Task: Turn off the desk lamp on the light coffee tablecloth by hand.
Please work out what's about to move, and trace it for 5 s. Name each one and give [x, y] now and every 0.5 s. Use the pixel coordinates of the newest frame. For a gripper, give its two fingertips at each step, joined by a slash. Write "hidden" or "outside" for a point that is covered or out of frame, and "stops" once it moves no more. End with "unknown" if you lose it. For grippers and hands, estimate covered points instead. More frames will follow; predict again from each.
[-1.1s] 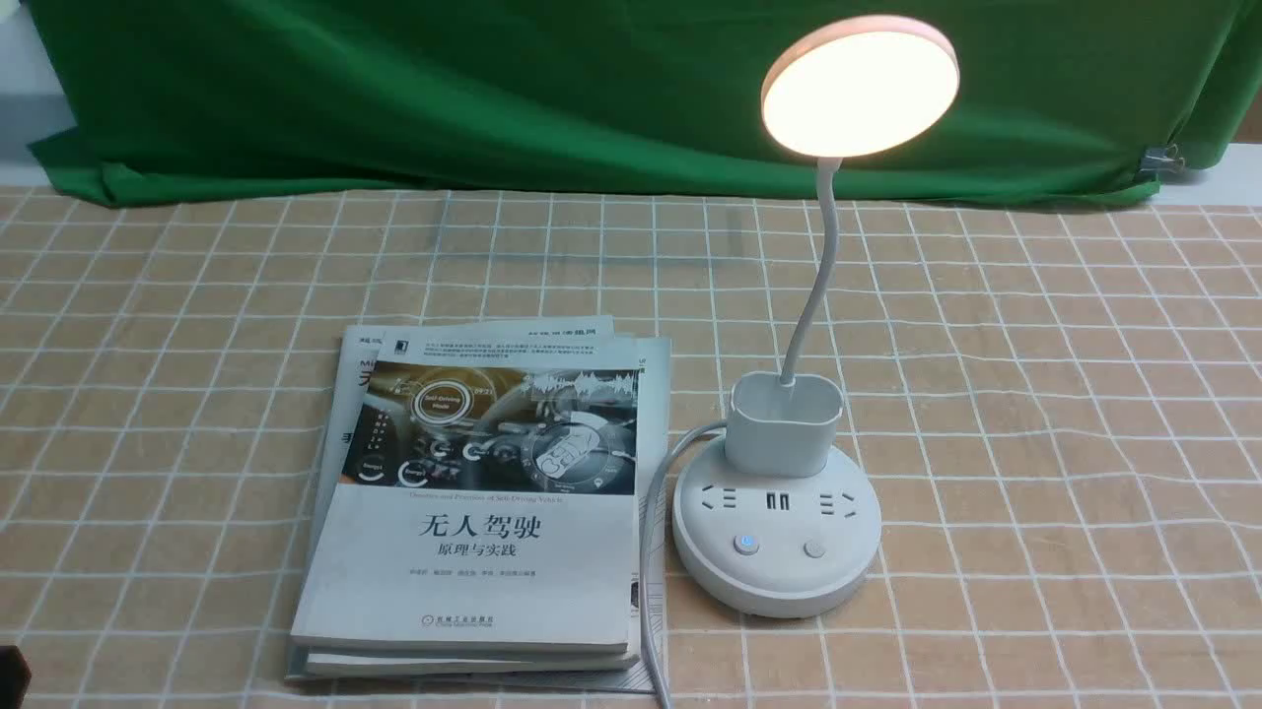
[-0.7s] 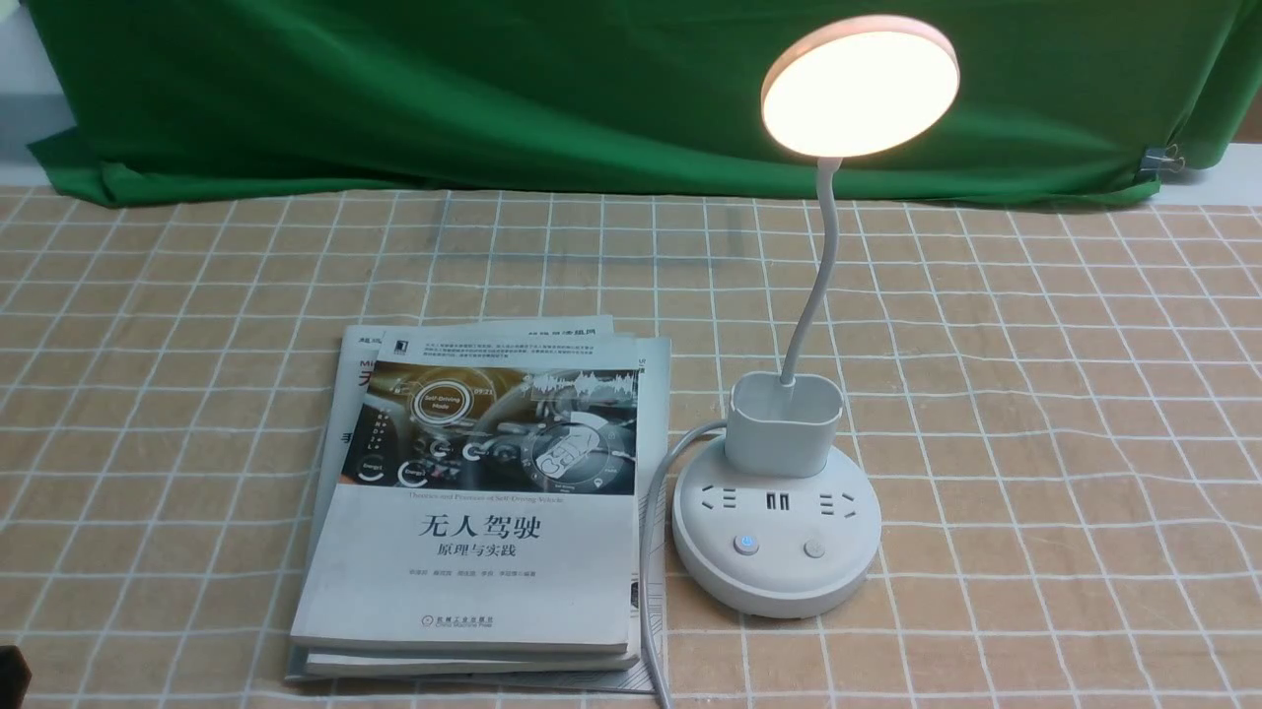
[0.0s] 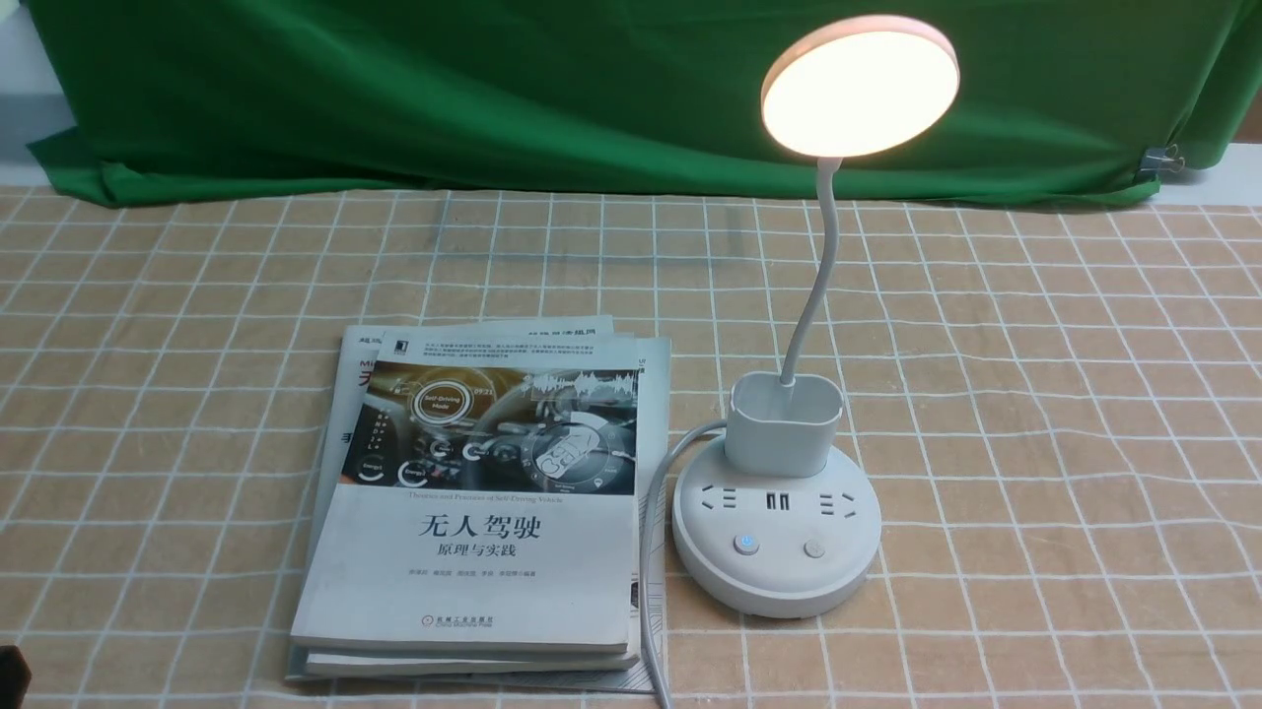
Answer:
robot's right gripper: outside outside outside [1211, 556]/[1218, 555] [878, 554]/[882, 552] [823, 519]/[828, 517] [814, 545]/[819, 543] [821, 501]/[825, 498] [816, 545]/[821, 543] [824, 501]/[829, 499] [803, 543]/[807, 540]

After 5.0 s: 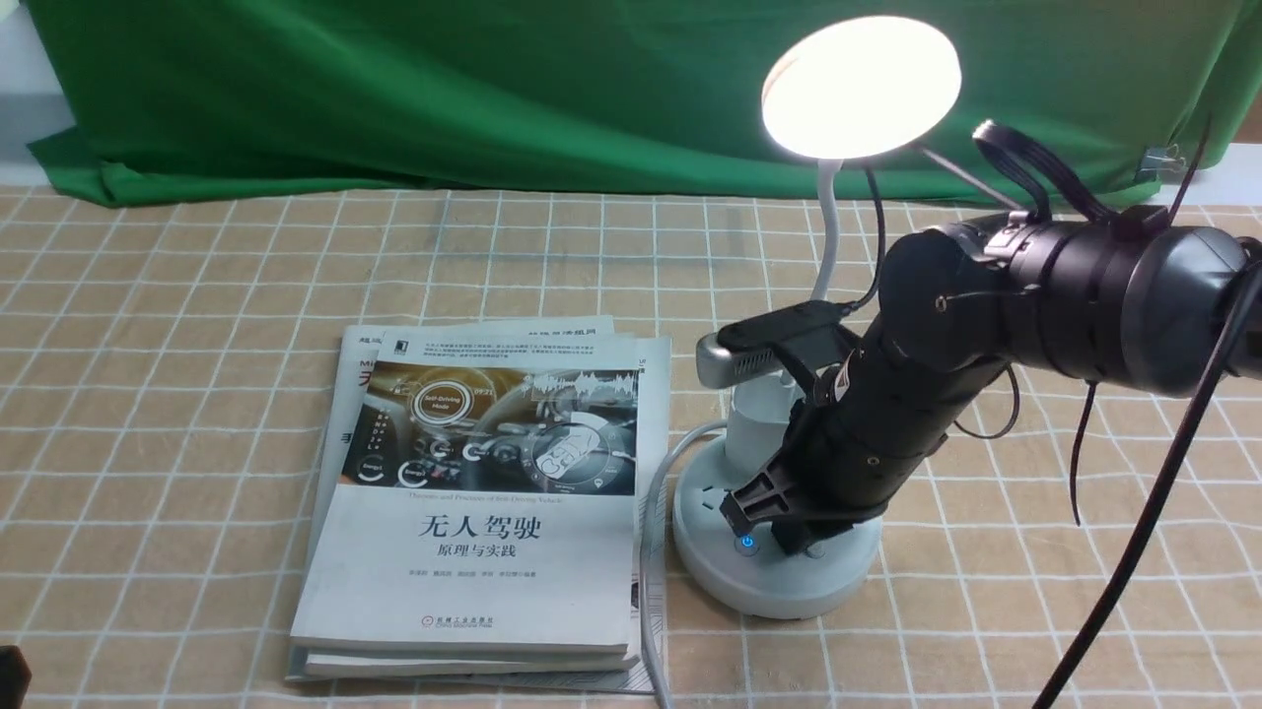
robot's right gripper: [802, 540]/[807, 538] [819, 496]/[824, 494] [816, 544]/[821, 542] [847, 477]/[852, 474] [1030, 613]/[1036, 610] [1122, 611]/[1134, 604] outside outside outside stops

